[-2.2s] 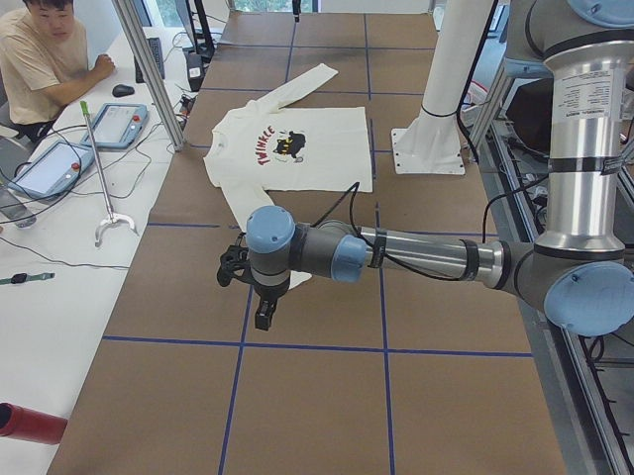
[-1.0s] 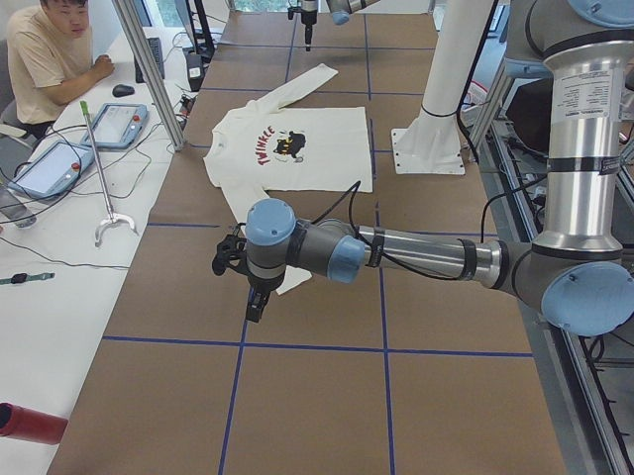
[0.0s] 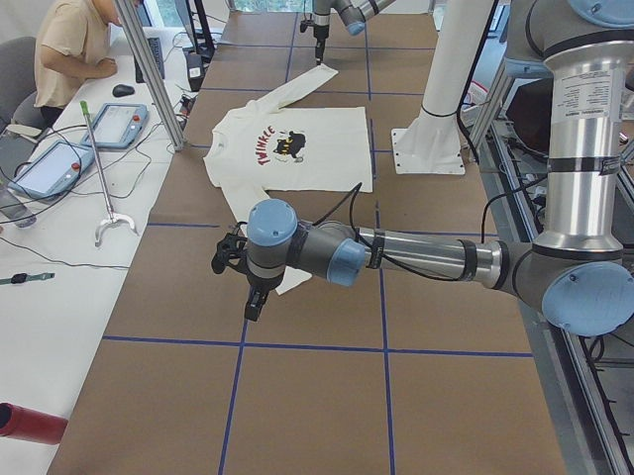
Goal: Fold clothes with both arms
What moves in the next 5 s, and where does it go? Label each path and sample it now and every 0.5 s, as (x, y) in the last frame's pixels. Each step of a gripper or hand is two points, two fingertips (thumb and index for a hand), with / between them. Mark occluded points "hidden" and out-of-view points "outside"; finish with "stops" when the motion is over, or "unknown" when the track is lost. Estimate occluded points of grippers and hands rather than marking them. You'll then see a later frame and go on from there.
hand on the left: (106, 59)/(115, 64) (106, 59)/(115, 64) (106, 59)/(115, 64) (105, 58)/(114, 63) (98, 55)/(108, 62) (83, 69)/(92, 75) (69, 81)/(78, 87) stops
robot's left gripper: (255, 314)/(269, 282) (257, 309)/(271, 277) (258, 311)/(271, 278) (258, 311)/(271, 278) (257, 310)/(271, 277) (257, 309)/(271, 276) (255, 302)/(269, 270) (259, 290)/(273, 258) (258, 285)/(273, 254) (257, 283)/(273, 252) (254, 278)/(271, 247)
robot's right gripper: (320, 67)/(321, 63) (320, 68)/(322, 64) (321, 68)/(323, 65) (322, 69)/(323, 65) (322, 68)/(323, 67) (319, 67)/(319, 67) (299, 71)/(299, 71) (276, 86)/(276, 86) (269, 109)/(269, 109) (272, 129)/(272, 129) (272, 146)/(272, 145)

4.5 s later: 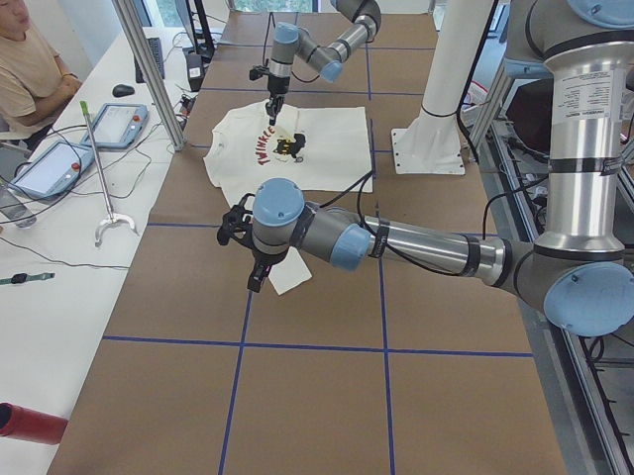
hand on the left: (71, 80)/(80, 85) (71, 84)/(79, 87) (70, 86)/(78, 89) (66, 94)/(74, 97) (62, 103)/(69, 107) (58, 113)/(65, 117) stops
robot's left gripper: (257, 284)/(273, 252) (254, 278)/(271, 247) (253, 274)/(270, 244) (254, 265)/(272, 235) (256, 263)/(272, 233) (262, 272)/(273, 241) (265, 296)/(273, 268) (276, 304)/(283, 281) (280, 298)/(287, 279) (280, 294)/(285, 282) (282, 281)/(282, 280)
robot's right gripper: (272, 128)/(272, 128) (272, 145)/(272, 145) (275, 160)/(275, 160) (272, 166)/(273, 166) (269, 169)/(269, 169) (256, 161)/(263, 155) (242, 109)/(254, 105) (250, 87)/(259, 83) stops

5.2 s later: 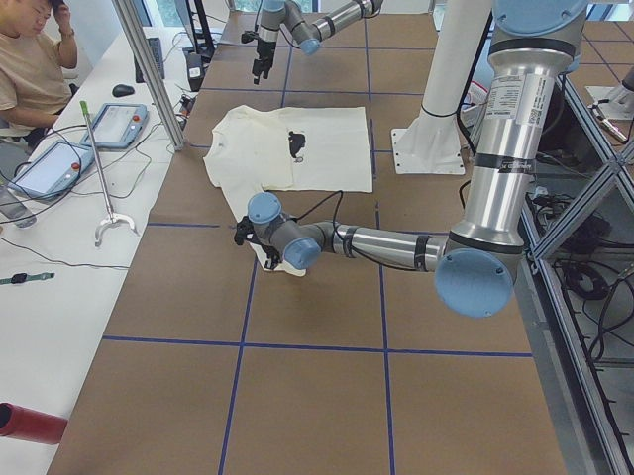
cream long-sleeve printed shirt: (283, 162) (283, 159) (285, 156) (286, 152) stops
hand on the left: (56, 116)/(63, 120) (56, 116)/(63, 120) (56, 116)/(63, 120) (56, 116)/(63, 120) (56, 116)/(63, 120) (56, 116)/(63, 120) (56, 116)/(63, 120) (56, 116)/(63, 120) (56, 116)/(63, 120) (61, 109)/(68, 112) (68, 98)/(76, 100)
hand on the right: (54, 13)/(55, 3) (54, 13)/(55, 3) (54, 13)/(55, 3) (54, 12)/(55, 3) (54, 12)/(55, 3) (56, 13)/(57, 3) (59, 13)/(59, 4) (61, 14)/(61, 4) (59, 16)/(60, 6) (65, 23)/(67, 14) (76, 34)/(81, 26)
robot's left gripper: (280, 264)/(280, 264) (258, 188)/(258, 187) (257, 120)/(257, 120) (277, 102)/(277, 101) (281, 98)/(281, 97) (282, 96)/(283, 82) (259, 115)/(261, 99) (244, 142)/(248, 126) (245, 151)/(249, 135) stops
robot's right gripper: (256, 86)/(265, 81) (269, 76)/(275, 70) (277, 65)/(280, 58) (281, 63)/(284, 56) (282, 62)/(285, 56) (282, 65)/(285, 59) (297, 88)/(303, 83) (336, 108)/(345, 102) (358, 113)/(365, 106) (360, 114)/(366, 108) (364, 113)/(364, 112)

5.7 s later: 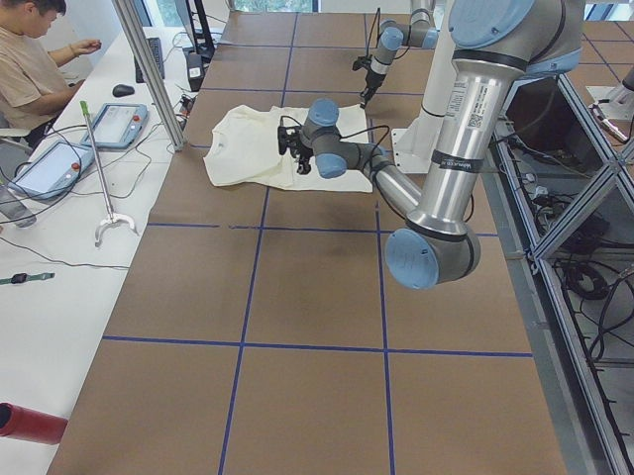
cream long-sleeve printed shirt: (288, 148) (288, 148) (288, 148) (288, 148) (289, 147) (293, 144) (298, 142) (294, 142) (282, 145) (271, 147) (270, 148)
hand on the left: (78, 82)/(87, 81) (79, 69)/(89, 69) (80, 57)/(91, 58) (82, 49)/(94, 51) (88, 63)/(98, 62) (83, 70)/(93, 69) (78, 76)/(88, 77) stops
hand on the right: (93, 49)/(101, 44) (88, 43)/(99, 40) (83, 36)/(96, 36) (79, 32)/(95, 36) (83, 39)/(98, 45) (84, 51)/(96, 56) (85, 64)/(93, 67) stops
robot's left gripper: (312, 178)/(310, 162) (364, 197)/(358, 183) (371, 193)/(366, 181) (370, 192)/(366, 183) (368, 183)/(368, 183) (373, 165)/(372, 164) (379, 144)/(378, 144) (324, 140)/(324, 140) (263, 164)/(263, 164) (240, 176)/(240, 176) (234, 178)/(234, 177)
robot's right gripper: (362, 109)/(362, 109) (362, 110)/(362, 110) (362, 110)/(362, 110) (362, 110)/(362, 109) (362, 110)/(363, 110) (365, 103)/(365, 103) (375, 83)/(375, 83) (335, 85)/(335, 85) (282, 91)/(283, 91) (257, 96)/(257, 96) (249, 102)/(249, 102)

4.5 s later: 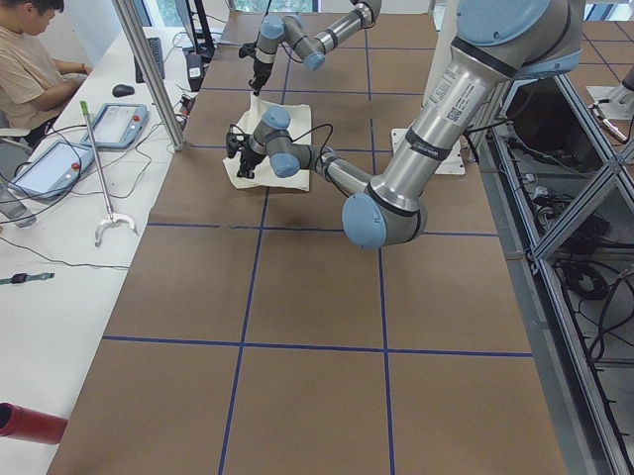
hand on the left: (76, 79)/(86, 79) (77, 78)/(87, 78) (78, 76)/(88, 76) (79, 75)/(89, 74) (80, 73)/(90, 72) (81, 71)/(91, 70) (82, 62)/(92, 63) (81, 56)/(89, 60) (79, 53)/(86, 60) (79, 59)/(87, 63) (76, 61)/(89, 61)
hand on the right: (84, 68)/(91, 71) (84, 68)/(92, 71) (84, 67)/(92, 70) (84, 67)/(91, 70) (83, 67)/(91, 70) (82, 67)/(90, 70) (71, 57)/(79, 66) (68, 52)/(77, 61) (67, 49)/(76, 56) (68, 47)/(78, 52) (66, 44)/(79, 47)
robot's right gripper: (257, 96)/(258, 96) (249, 102)/(250, 102) (249, 104)/(249, 103) (247, 104)/(248, 103) (251, 107)/(251, 107) (250, 108)/(253, 106) (259, 106)/(268, 100) (292, 107)/(301, 102) (295, 111)/(303, 106) (295, 111)/(299, 109) (295, 111)/(295, 111)

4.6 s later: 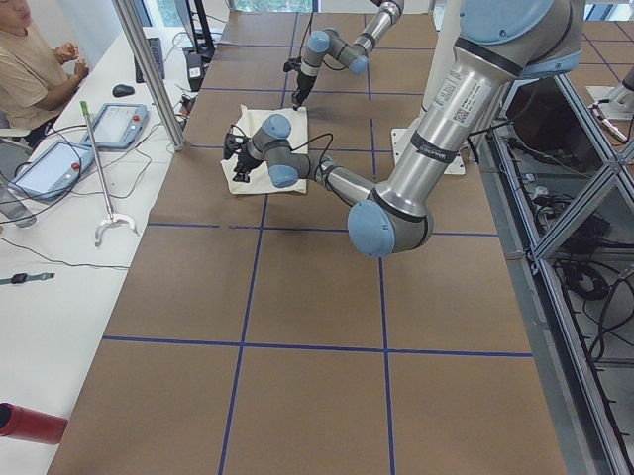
cream long-sleeve printed shirt: (266, 150) (266, 150) (269, 149) (277, 144) (305, 133) (324, 130) (341, 128) stops
hand on the left: (79, 60)/(87, 64) (75, 61)/(89, 60) (65, 53)/(85, 50) (54, 42)/(77, 40) (49, 44)/(74, 45) (49, 44)/(75, 45) (49, 44)/(75, 44) (50, 44)/(74, 44) (50, 44)/(75, 44) (49, 43)/(71, 41) (48, 41)/(63, 38)
robot's left gripper: (235, 180)/(236, 172) (235, 181)/(236, 172) (235, 181)/(236, 173) (235, 181)/(236, 172) (236, 178)/(236, 170) (249, 167)/(250, 157) (280, 158)/(279, 145) (303, 160)/(300, 147) (316, 168)/(311, 156) (322, 172)/(318, 161) (322, 170)/(320, 163)
robot's right gripper: (296, 111)/(297, 110) (295, 110)/(295, 110) (295, 108)/(295, 108) (311, 95)/(312, 95) (349, 91)/(349, 91) (388, 100)/(388, 100) (402, 111)/(403, 107) (376, 99)/(381, 93) (354, 89)/(361, 85) stops

